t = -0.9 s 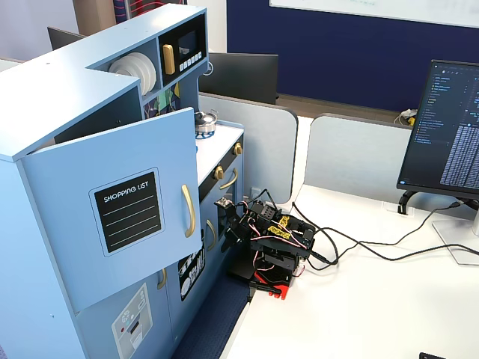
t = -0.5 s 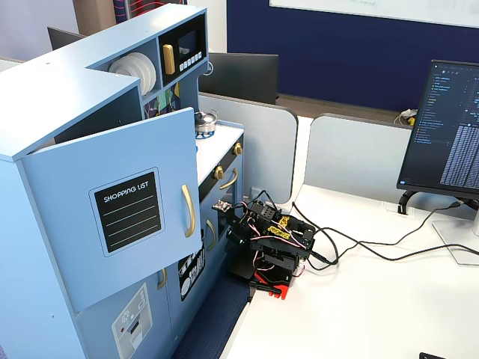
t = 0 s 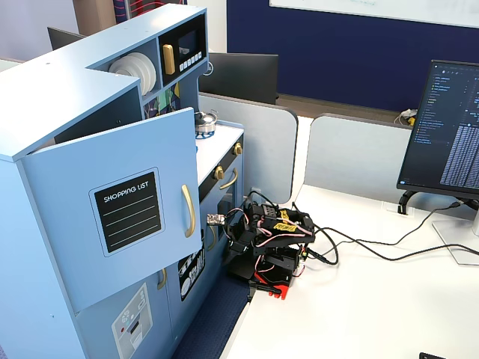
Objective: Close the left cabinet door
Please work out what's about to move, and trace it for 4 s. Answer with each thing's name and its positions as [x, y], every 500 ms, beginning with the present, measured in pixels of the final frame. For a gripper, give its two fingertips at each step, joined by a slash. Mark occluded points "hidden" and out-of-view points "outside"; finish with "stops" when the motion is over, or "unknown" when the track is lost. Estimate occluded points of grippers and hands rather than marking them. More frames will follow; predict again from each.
blue cabinet door with shopping list: [120, 205] [120, 205] [120, 205] [114, 202] [96, 194] stops
black robot gripper: [222, 263]/[227, 266] [221, 256]/[228, 261] [201, 247]/[209, 251] [181, 235]/[187, 242] [151, 209]/[153, 217] [165, 217]/[167, 224] [202, 239]/[205, 242] [219, 245]/[223, 248] [222, 250]/[225, 252]

